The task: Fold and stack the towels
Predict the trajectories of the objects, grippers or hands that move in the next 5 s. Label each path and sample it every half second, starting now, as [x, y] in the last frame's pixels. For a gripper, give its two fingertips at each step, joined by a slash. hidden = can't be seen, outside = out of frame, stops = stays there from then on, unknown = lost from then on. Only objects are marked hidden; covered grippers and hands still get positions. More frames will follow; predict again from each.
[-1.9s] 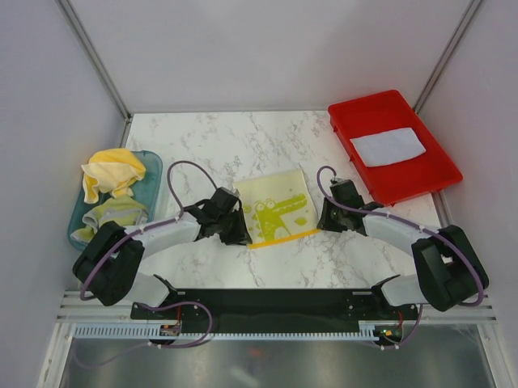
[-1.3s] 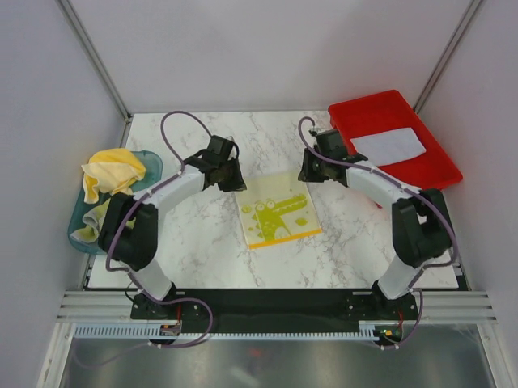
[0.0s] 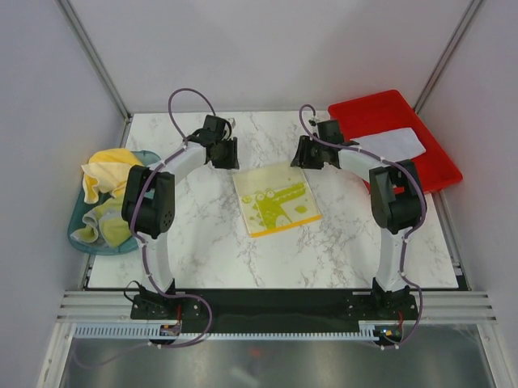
green crocodile towel: [277, 199] [276, 197] [274, 193] [272, 190] [271, 189] [269, 188] [268, 188] [268, 187] [268, 186] [269, 184] [270, 189]
robot's left gripper: [232, 168]/[238, 168] [235, 174]/[235, 174] [238, 167]/[238, 167] [235, 161]/[235, 161] [231, 160]/[237, 160] [230, 160]/[238, 161] [233, 160]/[236, 161] [237, 155]/[237, 155] [237, 156]/[237, 156] [236, 150]/[236, 150] [237, 163]/[237, 163]
robot's right gripper: [292, 165]/[301, 166] [298, 166]/[310, 167] [300, 162]/[302, 162] [302, 159]/[302, 159] [298, 156]/[307, 158] [296, 154]/[303, 154] [294, 157]/[298, 156] [298, 161]/[298, 161] [302, 158]/[302, 158] [304, 153]/[304, 153] [307, 163]/[307, 163]

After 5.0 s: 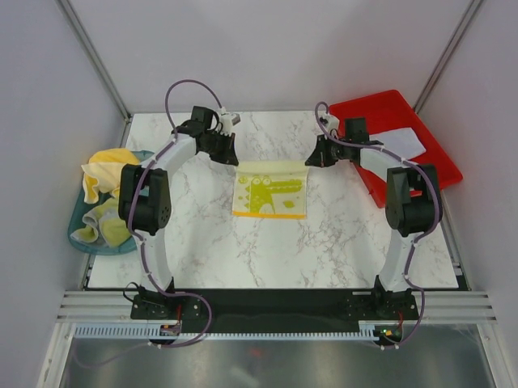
green crocodile towel: [270, 189] [270, 194] [270, 197] [270, 198] stops
robot's left gripper: [237, 164]/[237, 164] [235, 174]/[235, 174] [233, 188]/[233, 188] [236, 201]/[236, 201] [234, 203]/[234, 203] [230, 187]/[237, 188] [239, 202]/[244, 202] [248, 194]/[253, 194] [238, 210]/[243, 209] [237, 192]/[243, 191] [237, 184]/[242, 182]
robot's right gripper: [307, 163]/[307, 163] [306, 179]/[306, 179] [304, 187]/[304, 187] [305, 202]/[305, 202] [302, 208]/[304, 208] [301, 202]/[305, 202] [293, 214]/[296, 214] [289, 208]/[292, 209] [291, 217]/[294, 218] [297, 209]/[300, 210] [298, 213]/[305, 215]

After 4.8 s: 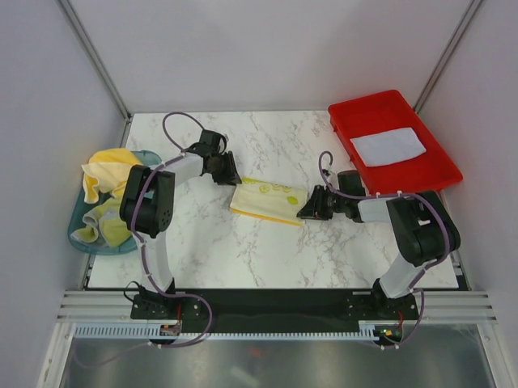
green crocodile towel: [270, 201] [271, 201] [270, 202] [266, 203] [276, 190] [299, 181] [331, 165] [349, 155] [369, 149] [378, 143] [382, 142]
robot's left gripper: [236, 184]/[241, 182] [233, 179]/[240, 177] [232, 195]/[236, 194] [228, 200]/[231, 199] [214, 170]/[220, 168] [216, 185]/[222, 184] [220, 192]/[226, 191] stops
robot's right gripper: [298, 215]/[300, 216] [301, 197]/[314, 201] [290, 200]/[305, 205] [294, 206]/[300, 208] [306, 183]/[306, 183] [327, 170]/[327, 170] [357, 152]/[357, 152] [382, 139]/[382, 139] [398, 140]/[398, 140] [407, 133]/[407, 133] [407, 132]/[407, 132]

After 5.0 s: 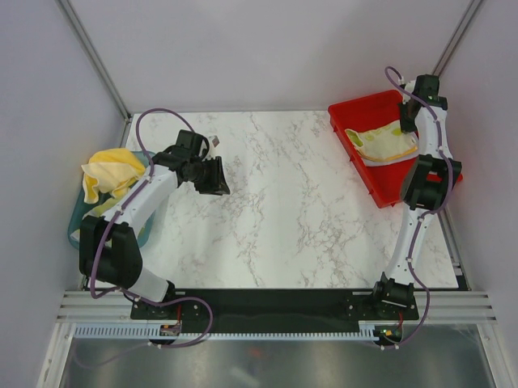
robot's left gripper: [222, 192]/[229, 192] [223, 193]/[229, 192] [223, 193]/[230, 192] [223, 194]/[230, 193] [224, 194]/[231, 193] [224, 194]/[232, 193] [224, 194]/[231, 192] [221, 192]/[229, 191] [210, 162]/[219, 160] [157, 164]/[168, 156] [111, 185]/[124, 170]
robot's right gripper: [407, 132]/[407, 132] [411, 131]/[411, 131] [414, 131]/[414, 131] [415, 131]/[415, 131] [405, 127]/[421, 128] [373, 114]/[373, 114] [358, 138]/[358, 138] [355, 148]/[355, 148] [367, 129]/[367, 129] [366, 150]/[366, 150] [373, 143]/[384, 150]

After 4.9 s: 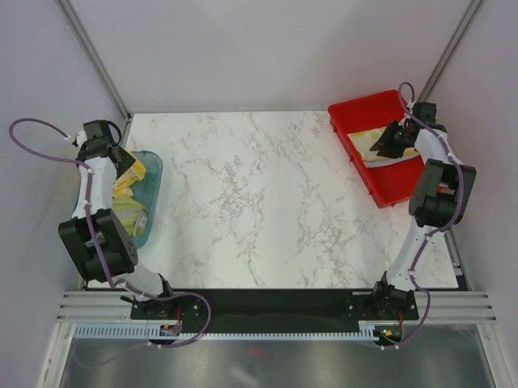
yellow chick towel: [112, 173] [114, 173] [133, 155] [151, 136] [185, 114] [259, 203] [265, 210] [265, 210] [265, 210] [267, 209] [274, 206]
robot's left gripper: [113, 181]/[127, 167] [129, 178]/[129, 178] [122, 158]/[131, 149] [137, 171]/[137, 171] [174, 101]/[174, 101] [239, 210]/[242, 209] [239, 171]/[249, 169] [238, 184]/[250, 182] [236, 189]/[248, 185] [232, 183]/[243, 179] [251, 183]/[261, 183]
robot's right gripper: [372, 149]/[378, 153] [372, 115]/[392, 126] [362, 121]/[381, 131] [362, 118]/[383, 128] [337, 138]/[358, 146] [304, 181]/[324, 182] [293, 189]/[306, 190] [278, 191]/[289, 191] [262, 200]/[273, 200] [267, 193]/[267, 193] [328, 189]/[328, 189]

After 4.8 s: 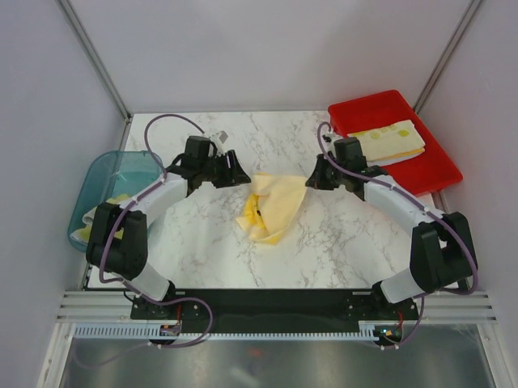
yellow chick towel: [273, 206] [276, 207] [280, 207] [281, 208] [282, 187] [288, 179] [299, 206] [283, 194] [276, 189] stops
robot's left gripper: [240, 182]/[251, 180] [259, 165]/[269, 166] [268, 163]/[278, 165] [283, 177]/[283, 177] [268, 136]/[268, 136] [237, 152]/[237, 152] [256, 150]/[256, 150] [234, 139]/[234, 139] [218, 136]/[230, 133] [242, 219]/[254, 219] [242, 244]/[254, 242]
robot's right gripper: [307, 184]/[307, 184] [334, 194]/[334, 194] [334, 194]/[334, 194] [332, 193]/[332, 193] [333, 144]/[333, 144] [352, 146]/[352, 146] [328, 123]/[328, 123] [295, 132]/[295, 132] [302, 125]/[312, 129] [320, 205]/[328, 207] [319, 232]/[328, 233]

